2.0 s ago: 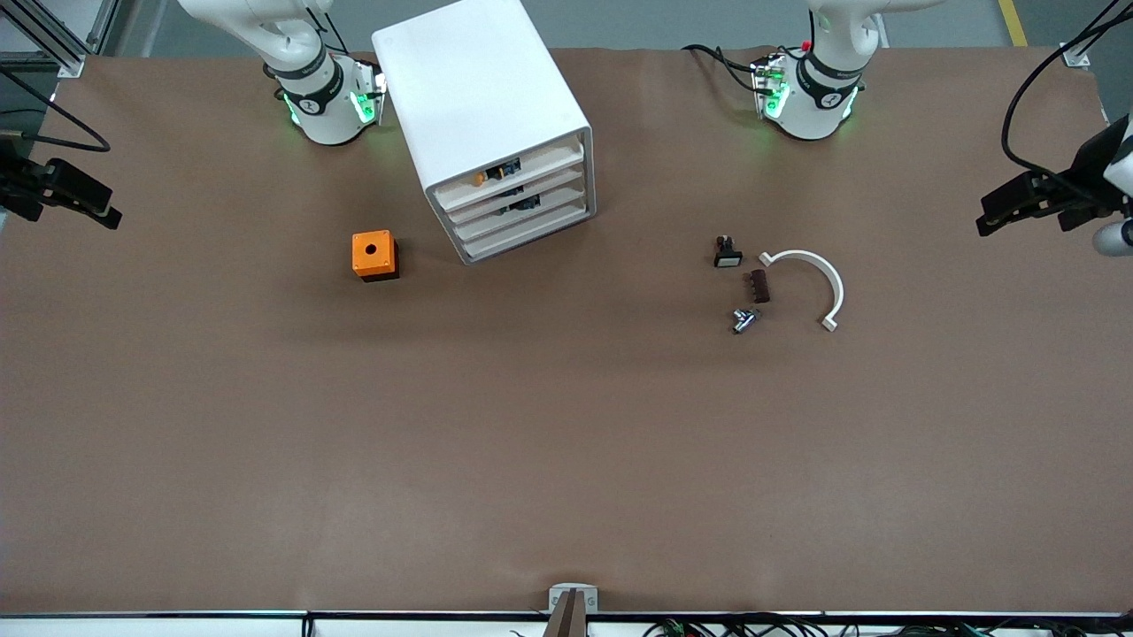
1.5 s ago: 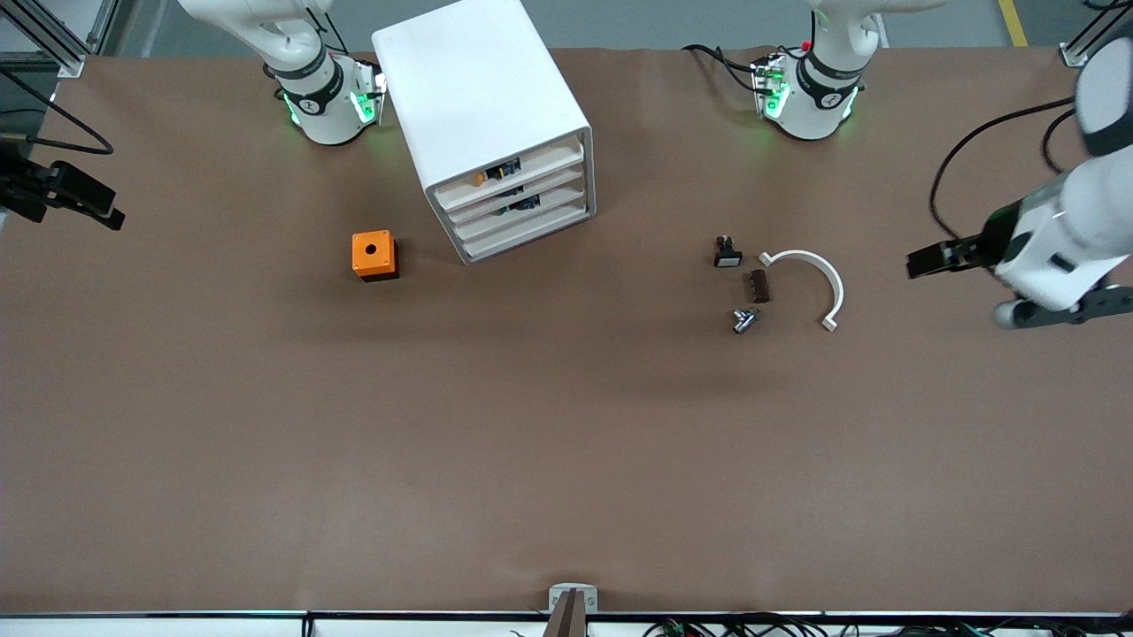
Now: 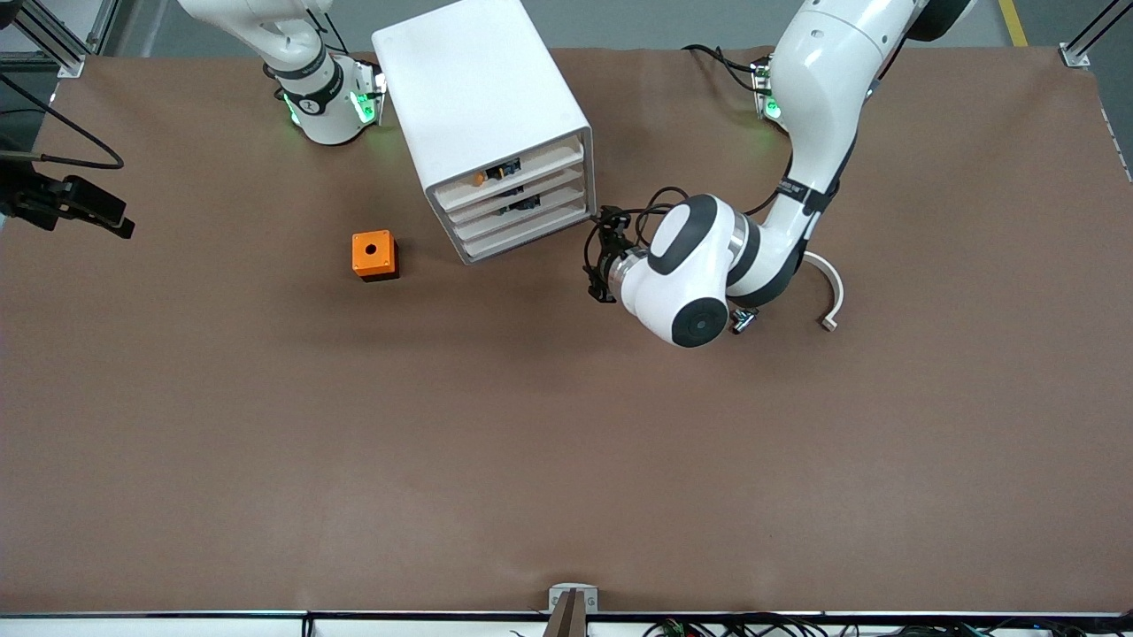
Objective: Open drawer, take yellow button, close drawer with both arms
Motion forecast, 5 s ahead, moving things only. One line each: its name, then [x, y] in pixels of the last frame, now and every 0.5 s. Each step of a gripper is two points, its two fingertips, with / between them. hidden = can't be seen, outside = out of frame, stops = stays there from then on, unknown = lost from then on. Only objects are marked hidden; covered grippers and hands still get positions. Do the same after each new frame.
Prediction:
yellow push button with dark body: [496, 173] [496, 173] [496, 173] [496, 173] [503, 182] [524, 215] [536, 243] stops
white cabinet drawer: [487, 120] [487, 120] [487, 120] [487, 120] [495, 136] [519, 184] [531, 211] stops
robot's left gripper: [584, 263]/[590, 217] [546, 233]/[541, 200] [536, 209]/[528, 182] [535, 192]/[528, 169] [529, 166]/[527, 158] [563, 218]/[563, 215] [577, 255]/[575, 237] [641, 330]/[637, 283] [724, 369]/[727, 311] [752, 371]/[774, 317] [717, 374]/[750, 329]
robot's right gripper: [59, 224]/[130, 232] [63, 225]/[134, 233] [67, 226]/[136, 233] [68, 226]/[138, 233] [68, 232]/[139, 239] [79, 236]/[149, 244] [96, 240]/[163, 250] [130, 241]/[189, 262] [234, 225]/[283, 260] [337, 231]/[373, 277] [440, 229]/[467, 275]

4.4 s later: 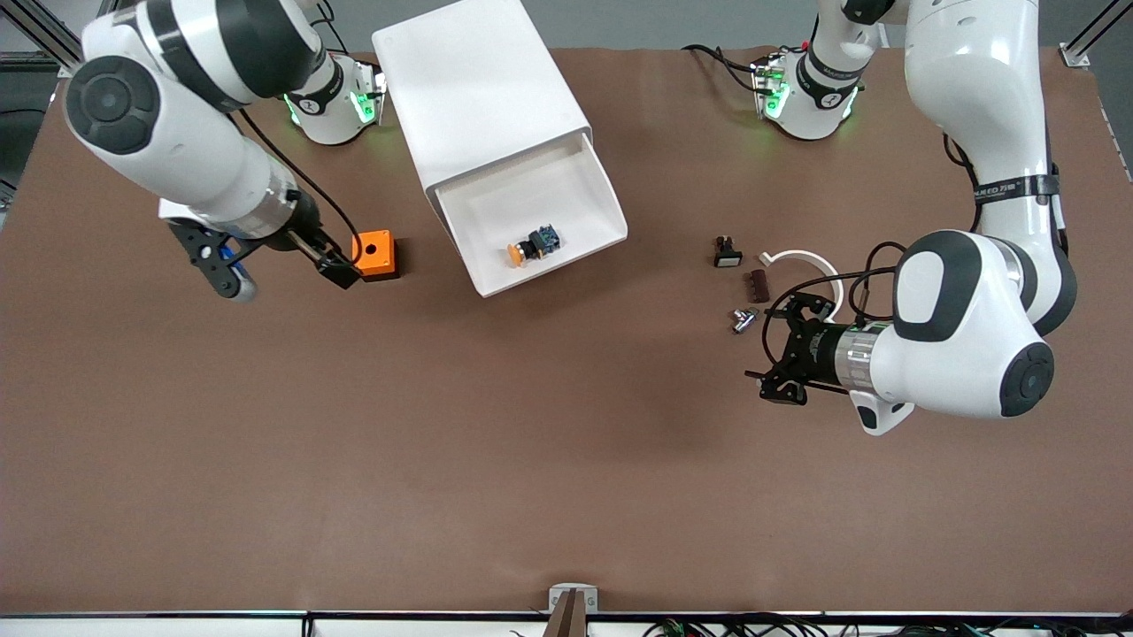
yellow push button with dark body: [535, 244] [535, 244] [535, 244] [535, 244] [536, 248] [512, 259] [424, 283] [308, 313] [224, 351] [204, 380] [219, 395]
robot's left gripper: [749, 372]/[765, 315] [731, 374]/[762, 326] [694, 369]/[734, 331] [691, 369]/[731, 331] [692, 369]/[734, 334] [705, 353]/[750, 318] [706, 346]/[749, 310] [697, 349]/[741, 314] [700, 350]/[746, 321] [633, 345]/[684, 327] [556, 288]/[606, 272]
robot's right gripper: [316, 229]/[353, 274] [415, 230]/[444, 277] [492, 227]/[518, 271] [524, 225]/[548, 266] [531, 241]/[542, 260] [518, 247]/[530, 265] [417, 276]/[434, 292] [295, 312]/[317, 322] [204, 351]/[227, 355] [193, 384]/[215, 381] [208, 401]/[229, 398]

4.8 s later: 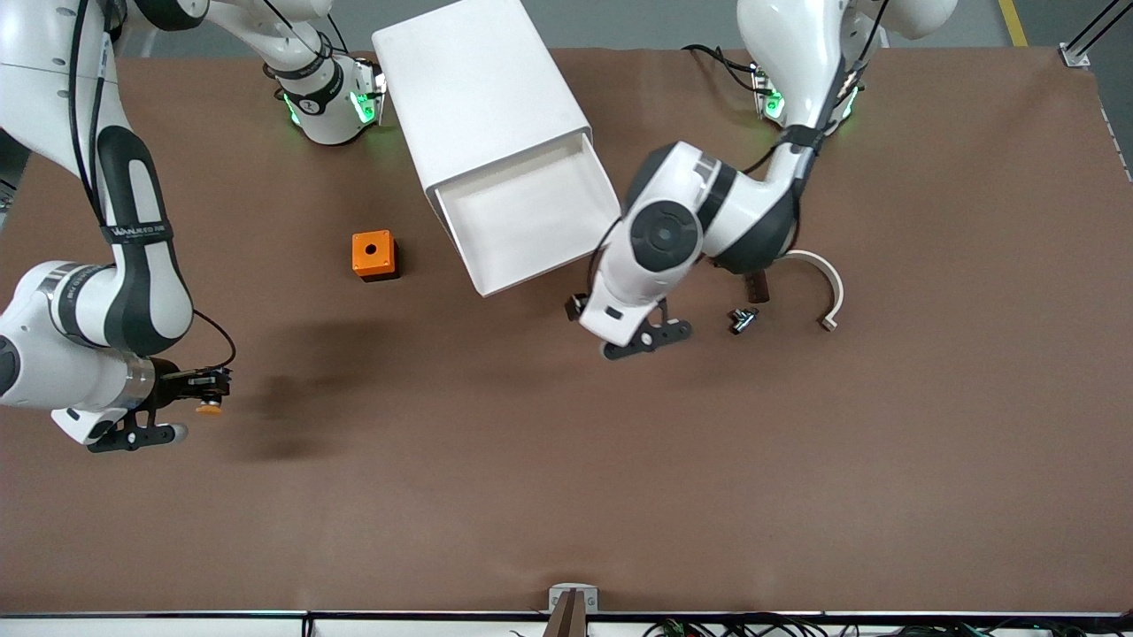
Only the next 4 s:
yellow push button with dark body: [211, 391] [228, 398] [241, 395] [251, 393] stops
white cabinet drawer: [529, 212] [517, 192] [500, 151] [487, 120] stops
robot's left gripper: [582, 313]/[633, 298] [539, 259]/[588, 244] [507, 207]/[554, 191] [504, 202]/[550, 183] [604, 296]/[653, 268] [767, 342]/[824, 311] [897, 304]/[964, 281] [935, 251]/[1008, 237] [935, 229]/[1005, 220]
robot's right gripper: [203, 392]/[224, 389] [220, 399]/[240, 396] [237, 393]/[257, 390] [226, 395]/[261, 389] [190, 383]/[241, 376] [153, 348]/[208, 347] [105, 272]/[170, 279] [69, 235]/[138, 243] [61, 236]/[129, 246]

